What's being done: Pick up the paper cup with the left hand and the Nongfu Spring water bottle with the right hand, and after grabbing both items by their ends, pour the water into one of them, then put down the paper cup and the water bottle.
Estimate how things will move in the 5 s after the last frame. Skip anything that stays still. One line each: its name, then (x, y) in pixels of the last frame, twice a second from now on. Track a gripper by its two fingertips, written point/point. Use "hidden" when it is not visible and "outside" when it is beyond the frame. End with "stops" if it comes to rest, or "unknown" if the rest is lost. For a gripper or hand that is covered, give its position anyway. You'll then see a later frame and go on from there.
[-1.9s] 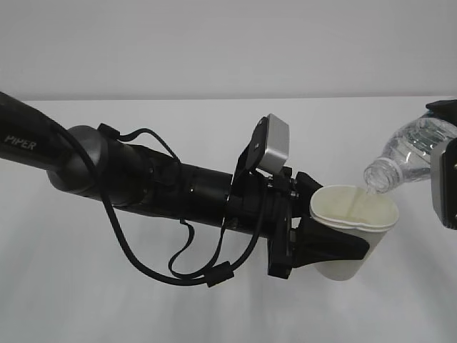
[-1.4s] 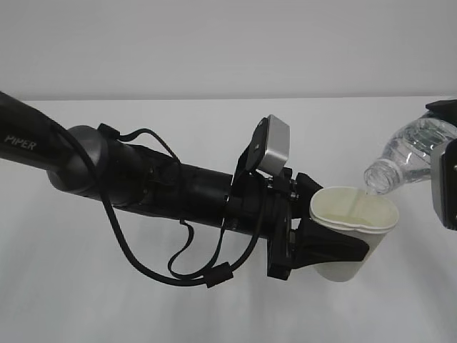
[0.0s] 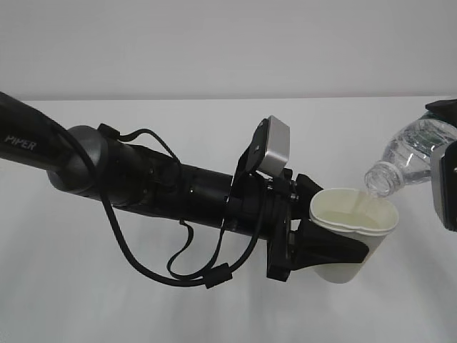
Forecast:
white paper cup: (351, 233) (351, 234) (350, 236) (350, 237) (350, 237) (351, 232) (352, 223) (352, 215) (344, 205) (336, 196) (328, 184)
clear water bottle with green label: (427, 150) (427, 150) (427, 150) (427, 148) (427, 145) (428, 136) (431, 121) (432, 107) (427, 101) (423, 96) (414, 115)
robot's left gripper: (360, 220)/(368, 250) (360, 220)/(367, 251) (359, 224)/(366, 254) (358, 224)/(366, 254) (358, 224)/(366, 254) (358, 222)/(366, 252) (365, 205)/(374, 234) (360, 201)/(370, 229) (355, 194)/(366, 220) (345, 186)/(355, 211) (335, 173)/(346, 197)
robot's right gripper: (438, 141)/(434, 107) (438, 140)/(434, 107) (438, 140)/(434, 107) (438, 136)/(434, 103) (438, 136)/(434, 103) (435, 147)/(436, 113) (429, 145)/(440, 110) (423, 125)/(446, 93) (411, 123)/(440, 100) (386, 123)/(415, 110) (379, 132)/(408, 125)

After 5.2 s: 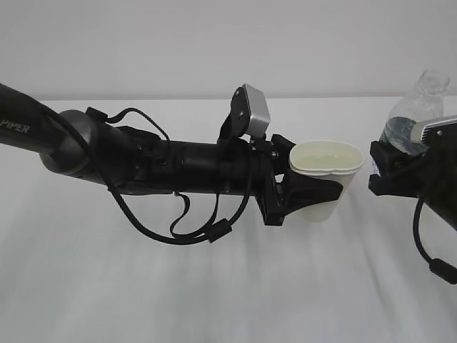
white paper cup: (324, 179) (305, 166) (300, 165) (300, 168) (299, 171) (299, 171) (299, 171) (299, 172) (299, 172) (298, 170) (267, 150)
clear water bottle with green label: (410, 126) (409, 128) (405, 117) (398, 132) (393, 145) (388, 151) (382, 154) (375, 159) (371, 161) stops
robot's left gripper: (330, 166)/(342, 188) (308, 152)/(320, 172) (306, 154)/(317, 174) (307, 156)/(317, 176) (305, 159)/(316, 180) (305, 160)/(315, 180) (305, 160)/(315, 181) (305, 160)/(315, 181) (305, 160)/(315, 181) (305, 160)/(315, 180) (275, 140)/(287, 157)
robot's right gripper: (375, 149)/(402, 144) (373, 157)/(400, 153) (373, 133)/(399, 131) (364, 156)/(389, 155) (361, 168)/(385, 167) (360, 174)/(384, 173) (348, 176)/(379, 174) (342, 195)/(376, 190) (349, 208)/(384, 203) (375, 211)/(414, 203) (399, 205)/(442, 197)

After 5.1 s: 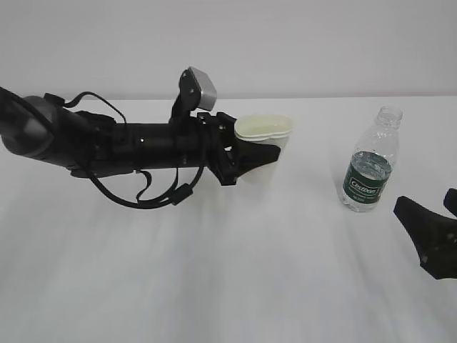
white paper cup: (261, 146) (208, 146) (189, 149) (164, 157) (138, 163) (129, 159) (124, 155) (124, 159) stops
robot's left gripper: (267, 136)/(279, 151) (212, 135)/(223, 146) (194, 138)/(206, 149) (159, 147)/(175, 156) (139, 153)/(156, 160) (128, 148)/(146, 154) (122, 146)/(141, 151) (122, 150)/(141, 155) (120, 149)/(138, 154) (118, 149)/(140, 154) (119, 148)/(147, 156)
robot's right gripper: (399, 206)/(441, 198) (398, 206)/(440, 198) (394, 216)/(435, 208) (393, 218)/(434, 210) (391, 219)/(431, 210) (390, 219)/(430, 211) stops

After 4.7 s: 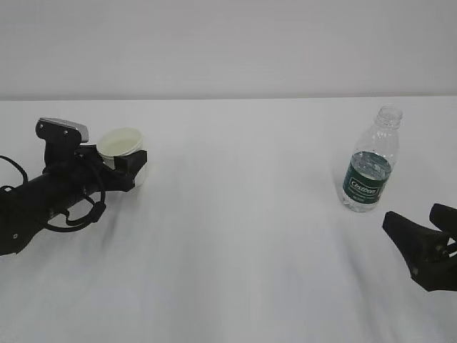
robot's left gripper: (117, 149)/(143, 155) (121, 149)/(149, 157) (123, 149)/(154, 160) (125, 150)/(155, 161) (122, 162)/(153, 173) (114, 166)/(146, 176) (92, 168)/(126, 174) (63, 159)/(98, 162) (42, 139)/(78, 139) (8, 112)/(49, 111) outside/(6, 88)
robot's right gripper: (387, 220)/(427, 212) (387, 220)/(427, 212) (387, 220)/(427, 212) (387, 220)/(427, 212) (387, 220)/(427, 212) (387, 220)/(427, 212) (384, 222)/(423, 213) (384, 220)/(423, 212) (398, 200)/(438, 195) (407, 149)/(447, 148) (422, 96)/outside

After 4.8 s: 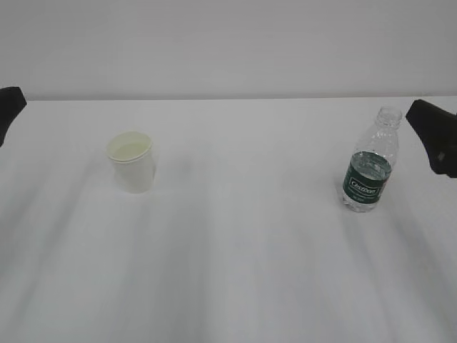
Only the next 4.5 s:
robot's left gripper: outside/(19, 92) outside outside outside outside stops
robot's right gripper: (414, 113)/(456, 112) (452, 95)/outside outside outside stops

